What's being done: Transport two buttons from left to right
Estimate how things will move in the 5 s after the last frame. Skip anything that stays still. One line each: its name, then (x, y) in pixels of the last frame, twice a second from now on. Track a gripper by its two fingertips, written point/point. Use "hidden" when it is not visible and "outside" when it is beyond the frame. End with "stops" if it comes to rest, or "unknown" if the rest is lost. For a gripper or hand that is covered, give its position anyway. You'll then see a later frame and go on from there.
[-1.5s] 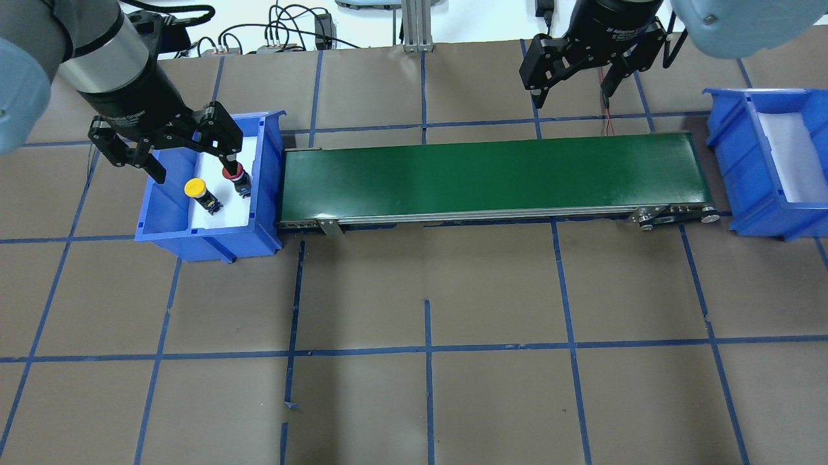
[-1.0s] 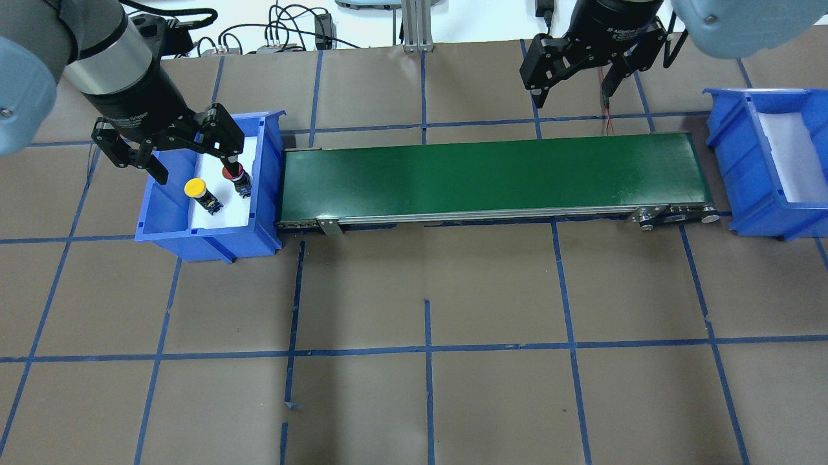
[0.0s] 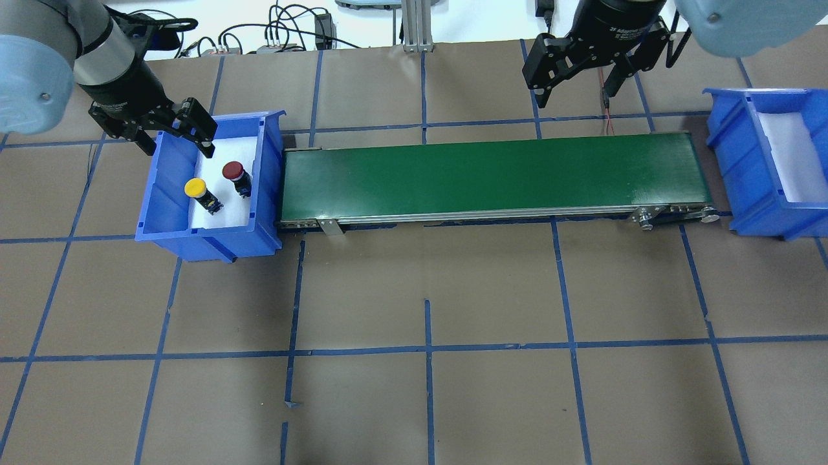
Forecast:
yellow push button: (202, 195) (202, 195) (202, 195) (202, 195) (202, 195) (202, 195) (199, 195) (192, 194) (195, 178) (216, 157) (268, 156)
robot's left gripper: (156, 153)/(209, 155) (164, 146)/(204, 167) (175, 154)/(198, 188) (181, 158)/(207, 187) (190, 168)/(219, 193) (193, 173)/(219, 195) (199, 184)/(216, 197) (195, 187)/(206, 196) (182, 171)/(195, 179) (202, 150)/(219, 155) (263, 150)/(281, 151)
robot's right gripper: (542, 103)/(605, 93) (541, 103)/(605, 93) (540, 102)/(604, 93) (539, 103)/(602, 94) (542, 102)/(605, 93) (543, 100)/(607, 90) (547, 98)/(611, 89) (545, 102)/(608, 93) (551, 99)/(614, 90) (560, 86)/(626, 78) (570, 89)/(638, 81)

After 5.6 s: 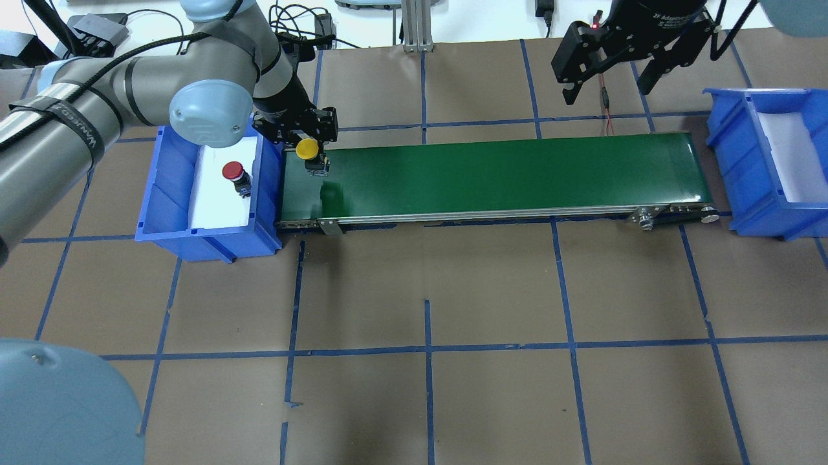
yellow push button: (312, 156) (318, 164) (322, 165) (329, 166) (337, 166) (345, 166) (352, 165) (359, 165) (365, 165) (370, 165) (377, 165)
robot's left gripper: (305, 151)/(322, 150) (310, 159)/(327, 159) (304, 160)/(336, 159) (271, 138)/(319, 136) (194, 132)/(243, 131) (173, 151)/(219, 154) (180, 169)/(227, 161) (201, 179)/(243, 161) (209, 185)/(248, 166) (220, 189)/(244, 177) (226, 180)/(242, 172)
robot's right gripper: (570, 99)/(638, 91) (571, 100)/(640, 91) (576, 99)/(644, 91) (593, 100)/(660, 89) (657, 116)/(712, 92) (701, 124)/(744, 93) (693, 157)/(731, 130) (679, 159)/(699, 125) (677, 158)/(674, 117) (670, 158)/(669, 113) (643, 160)/(640, 116)

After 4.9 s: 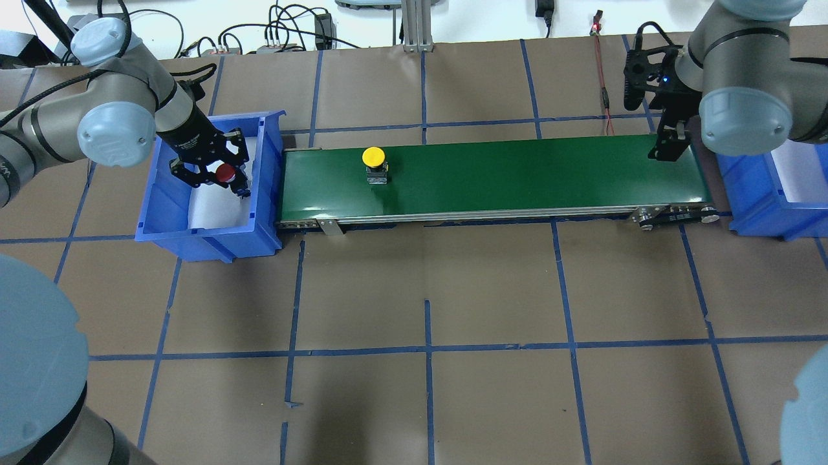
yellow push button: (375, 165) (386, 164) (393, 164) (399, 164) (406, 163) (412, 163) (421, 163) (428, 163) (435, 162) (441, 162) (449, 161)
red push button: (233, 180) (213, 165) (212, 158) (241, 153) (271, 154) (301, 156) (323, 162) (330, 161) (336, 161) (343, 161) (350, 160)
robot's left gripper: (227, 183)/(244, 175) (207, 172)/(224, 165) (200, 159)/(220, 158) (239, 151)/(256, 160) (274, 146)/(282, 161) (312, 153)/(315, 169) (318, 155)/(319, 171) (312, 137)/(320, 176) (280, 128)/(300, 166) (168, 143)/(216, 164) (144, 161)/(208, 158)
robot's right gripper: (644, 158)/(644, 114) (643, 173)/(633, 131) stops

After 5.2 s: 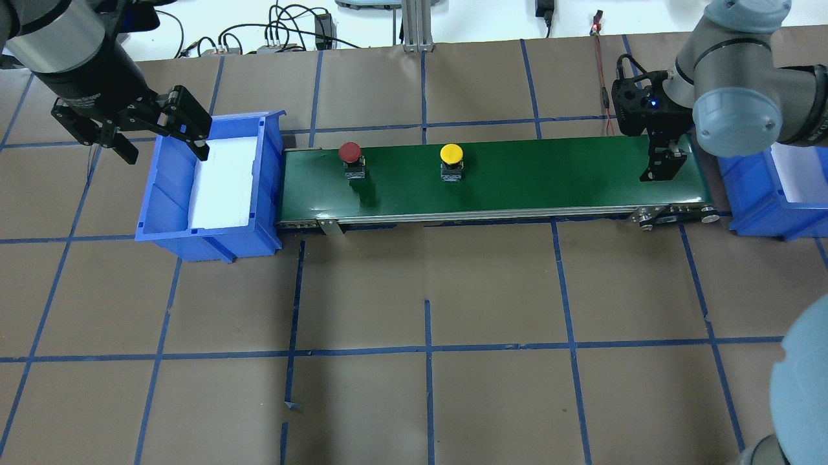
yellow push button: (452, 161) (457, 161) (465, 161) (472, 161) (478, 161) (485, 160) (492, 160) (498, 159) (505, 159) (512, 159) (519, 159)
red push button: (353, 160) (357, 160) (365, 160) (372, 160) (378, 159) (386, 159) (392, 159) (398, 159) (404, 159) (411, 158) (418, 158)
robot's left gripper: (140, 161)/(206, 157) (134, 152)/(199, 148) (135, 142)/(200, 137) (126, 158)/(195, 152) (129, 157)/(202, 147) (145, 151)/(214, 144) (139, 142)/(209, 136) (137, 143)/(206, 138) (141, 140)/(210, 135) (150, 125)/(217, 120) (151, 146)/(218, 138)

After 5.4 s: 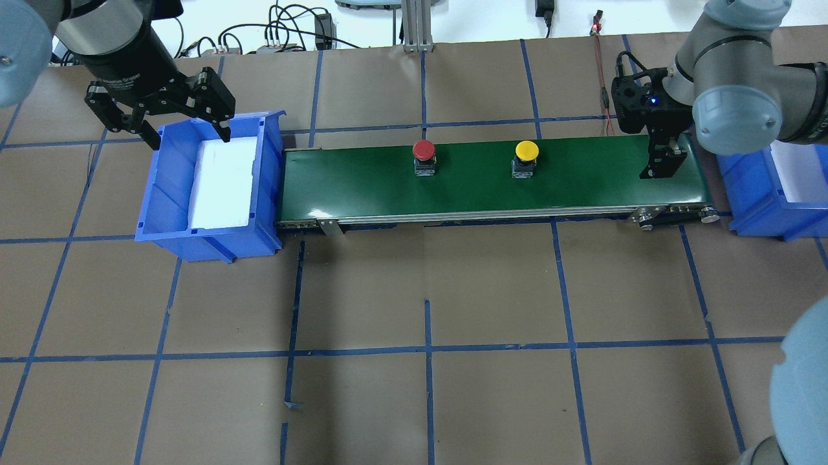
yellow push button: (525, 159) (532, 158) (539, 158) (546, 158) (554, 158) (562, 157) (569, 156) (576, 156) (583, 156) (591, 155) (599, 155)
red push button: (424, 158) (431, 157) (438, 157) (445, 156) (453, 156) (461, 156) (468, 156) (475, 155) (482, 155) (490, 155) (497, 155)
robot's left gripper: (162, 147)/(226, 140) (162, 148)/(228, 141) (155, 156)/(222, 151) (152, 147)/(219, 142) (149, 145)/(217, 140) stops
robot's right gripper: (645, 176)/(634, 134) (644, 176)/(633, 135) (644, 176)/(633, 135) (643, 174)/(633, 132) (628, 173)/(619, 132) (602, 166)/(593, 124) (600, 166)/(590, 124) (601, 172)/(592, 131) (609, 173)/(600, 132) stops

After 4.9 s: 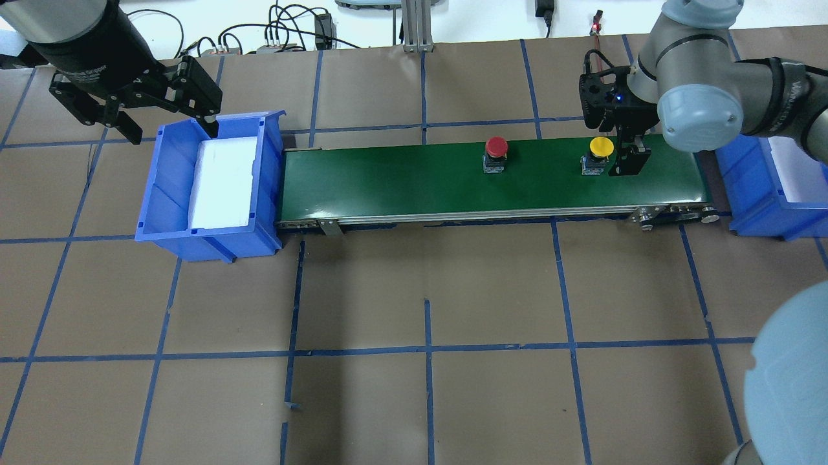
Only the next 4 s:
yellow push button: (598, 155) (604, 155) (647, 133) (693, 108) (747, 95) (825, 132) (810, 148) (805, 154) (805, 154)
red push button: (495, 155) (503, 154) (509, 153) (516, 153) (523, 152) (532, 152) (539, 151) (545, 151) (553, 151)
robot's right gripper: (613, 173)/(605, 133) (613, 173)/(605, 134) (611, 163)/(607, 146) (639, 135)/(635, 118) (766, 99)/(760, 81) outside (815, 157)/(809, 140) (807, 164)/(801, 146) outside/(815, 114)

